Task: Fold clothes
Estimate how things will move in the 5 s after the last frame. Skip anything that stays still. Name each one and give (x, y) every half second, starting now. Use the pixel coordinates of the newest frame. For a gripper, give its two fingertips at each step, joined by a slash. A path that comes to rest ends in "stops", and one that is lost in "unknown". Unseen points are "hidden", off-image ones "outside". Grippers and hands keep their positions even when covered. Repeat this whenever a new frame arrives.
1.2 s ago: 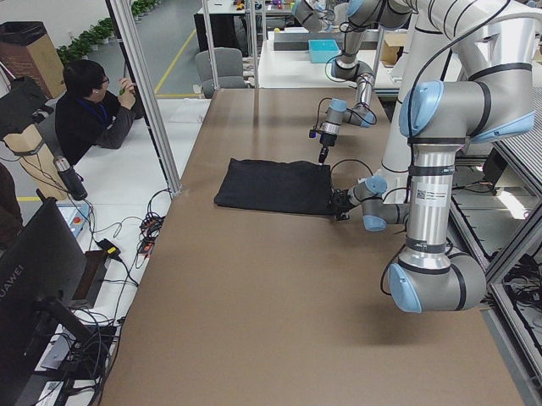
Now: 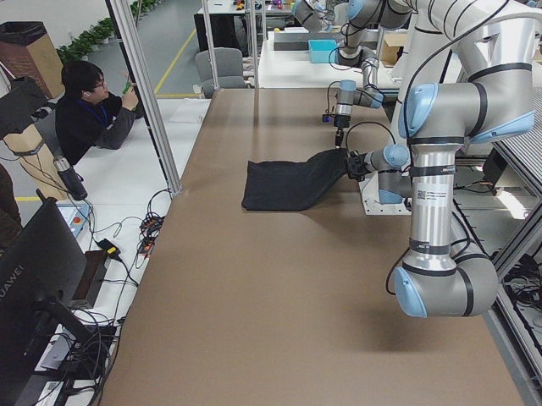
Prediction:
black garment: (292, 182) (288, 182) (284, 183) (280, 184) (278, 184) stops
left gripper: (349, 175)/(350, 177) (334, 172)/(335, 174) (317, 170)/(318, 171) (292, 176)/(293, 178) (283, 183)/(284, 185) (273, 190)/(275, 192) (259, 197)/(261, 200) (244, 206)/(248, 208) (230, 228)/(234, 232) (209, 278)/(214, 281) (194, 316)/(199, 319)
right gripper: (337, 148)/(339, 149) (323, 145)/(325, 146) (309, 143)/(310, 144) (289, 147)/(291, 148) (280, 151)/(282, 152) (273, 154)/(275, 155) (273, 156)/(275, 158) (272, 158)/(275, 160) (270, 152)/(273, 153) (269, 115)/(272, 115) (268, 87)/(272, 87)

